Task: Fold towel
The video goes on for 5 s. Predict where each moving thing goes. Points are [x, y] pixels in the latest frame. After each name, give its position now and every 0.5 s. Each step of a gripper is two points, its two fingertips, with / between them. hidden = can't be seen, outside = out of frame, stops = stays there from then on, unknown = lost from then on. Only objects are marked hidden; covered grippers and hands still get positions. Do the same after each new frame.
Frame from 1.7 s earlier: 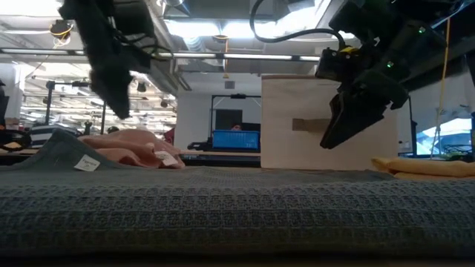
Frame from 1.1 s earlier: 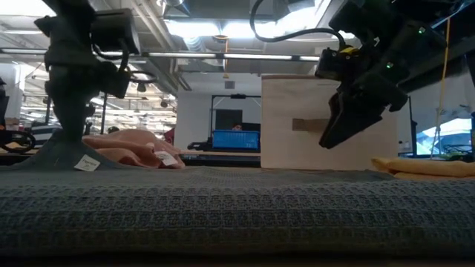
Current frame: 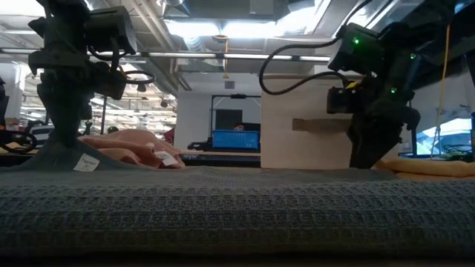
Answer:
gray waffle towel: [234, 206] [233, 202] [232, 199] [231, 191] [230, 183] [229, 182] [229, 183] [229, 185] [230, 189] [231, 192] [234, 206]
left gripper: [66, 146]/[71, 145] [62, 140]/[66, 139] [57, 134]/[62, 133] [67, 140]/[72, 139] [78, 147]/[81, 145] [89, 138]/[93, 137] [59, 152]/[66, 150] [22, 160]/[33, 157] [0, 150]/[15, 148] [32, 150]/[48, 148] [13, 171]/[46, 166]
right gripper: [354, 170]/[361, 171] [357, 158]/[363, 160] [359, 147]/[364, 148] [347, 149]/[351, 151] [335, 152]/[339, 153] [333, 151]/[337, 153] [335, 158]/[347, 158] [344, 153]/[371, 150] [361, 135]/[400, 131] [326, 156]/[343, 159] [367, 174]/[393, 177]

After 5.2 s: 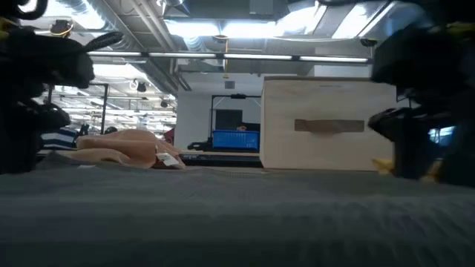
gray waffle towel: [234, 217] [232, 217] [232, 217] [232, 217] [232, 217] [232, 217] [232, 217] [233, 215] [234, 206] [232, 191] [230, 179]
left gripper: [0, 177]/[22, 172] [64, 119]/[72, 117] [50, 161]/[57, 159] [43, 162]/[49, 160] [42, 164]/[48, 163] [46, 167]/[51, 165] [49, 169]/[54, 168] [53, 153]/[58, 151] [52, 127]/[58, 126] [60, 131]/[65, 129] [74, 149]/[79, 148]
right gripper: [403, 178]/[449, 185] [338, 135]/[355, 137] [308, 160]/[312, 164] [304, 169]/[310, 173] [316, 173]/[324, 177] [340, 173]/[349, 177] [364, 173]/[374, 177] [369, 158]/[375, 161] [359, 134]/[364, 137] [346, 129]/[350, 131] [338, 140]/[342, 141]

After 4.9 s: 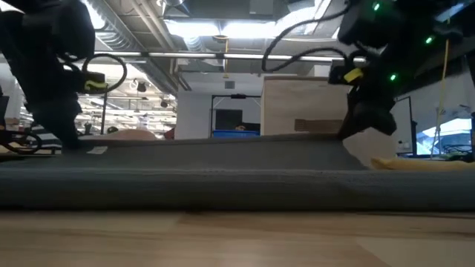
gray waffle towel: [230, 178] [228, 181] [227, 182] [230, 190] [232, 199] [232, 200] [232, 200] [232, 200] [232, 200] [232, 197] [232, 194]
left gripper: [73, 150]/[77, 148] [80, 148]/[85, 146] [59, 160]/[67, 158] [17, 171]/[21, 167] [0, 123]/[22, 123] [45, 115]/[66, 124] [16, 158]/[51, 160] [10, 174]/[48, 171] [12, 176]/[48, 172] [15, 173]/[37, 170] [18, 170]/[26, 167]
right gripper: [338, 138]/[341, 139] [339, 146]/[342, 148] [345, 162]/[353, 164] [389, 174]/[418, 177] [387, 141]/[420, 138] [349, 147]/[379, 149] [342, 166]/[374, 172] [349, 172]/[381, 177] [361, 176]/[395, 180] [366, 174]/[389, 177] [368, 170]/[380, 174]

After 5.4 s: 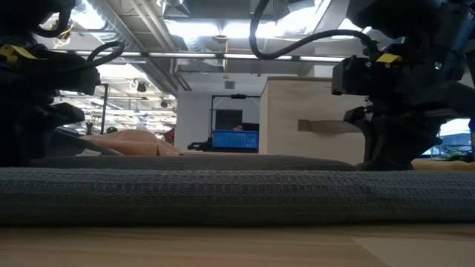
gray waffle towel: [232, 191] [232, 194] [232, 199] [232, 198] [232, 196] [231, 193] [229, 186] [215, 145] [213, 109] [214, 105] [223, 105]
left gripper: [19, 170]/[26, 167] [12, 168]/[24, 166] [7, 166]/[29, 164] [0, 171]/[23, 167] [0, 171]/[19, 168] [4, 171]/[18, 167] [9, 167]/[17, 164] [55, 100]/[61, 97] [99, 62]/[104, 59] [91, 45]/[96, 42] [101, 50]/[106, 47]
right gripper: [368, 170]/[379, 174] [358, 167]/[378, 172] [347, 166]/[371, 171] [350, 174]/[367, 177] [354, 174]/[363, 177] [355, 174]/[363, 177] [353, 172]/[360, 175] [340, 117]/[346, 119] [325, 70]/[330, 72] [337, 55]/[342, 57] [338, 60]/[343, 62]

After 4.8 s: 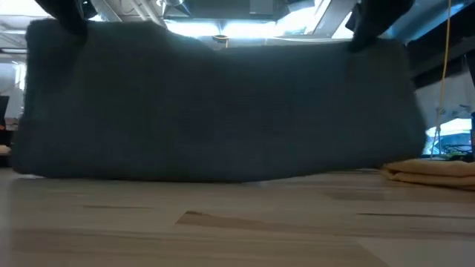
gray waffle towel: [215, 108] [226, 117] [223, 141] [226, 131] [242, 90] [242, 104] [232, 155] [234, 172] stops
left gripper: [79, 37]/[84, 34] [101, 74]/[107, 71] [63, 108]/[69, 105] [51, 101]/[57, 98] [103, 51]/[109, 49] [92, 79]/[97, 76] [38, 158]/[45, 156] [7, 174]/[27, 163] outside [134, 47]/[141, 45] [131, 119]/[138, 115]
right gripper: [349, 50]/[354, 52] [340, 80]/[345, 82] [372, 115]/[378, 117] [392, 108]/[398, 111] [362, 46]/[368, 49] [372, 66]/[378, 68] [407, 140]/[414, 143] [419, 154]/[442, 159] [401, 83]/[422, 87] [355, 126]/[373, 127] [338, 144]/[349, 147]

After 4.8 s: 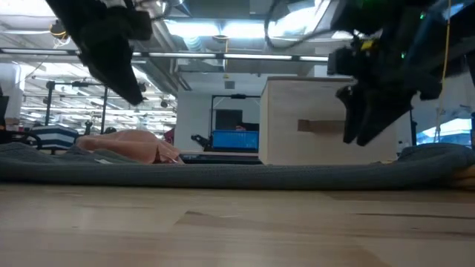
gray waffle towel: [234, 172] [234, 172] [234, 172] [234, 173] [233, 172] [233, 172] [232, 171] [232, 171] [233, 170] [234, 166] [226, 162]
left gripper: [135, 105]/[142, 102] [126, 139]/[131, 135] [122, 162]/[126, 159] [131, 168]/[136, 165] [139, 163]/[143, 160] [142, 154]/[146, 152] [146, 146]/[149, 143] [140, 149]/[144, 146] [137, 150]/[141, 147] [139, 148]/[143, 145] [148, 144]/[152, 141]
right gripper: [347, 142]/[361, 145] [325, 146]/[333, 149] [306, 134]/[310, 139] [297, 126]/[302, 131] [310, 128]/[315, 132] [331, 132]/[339, 133] [352, 136]/[362, 135] [360, 159]/[372, 160] [361, 164]/[371, 166] [359, 156]/[364, 158] [351, 156]/[356, 158]

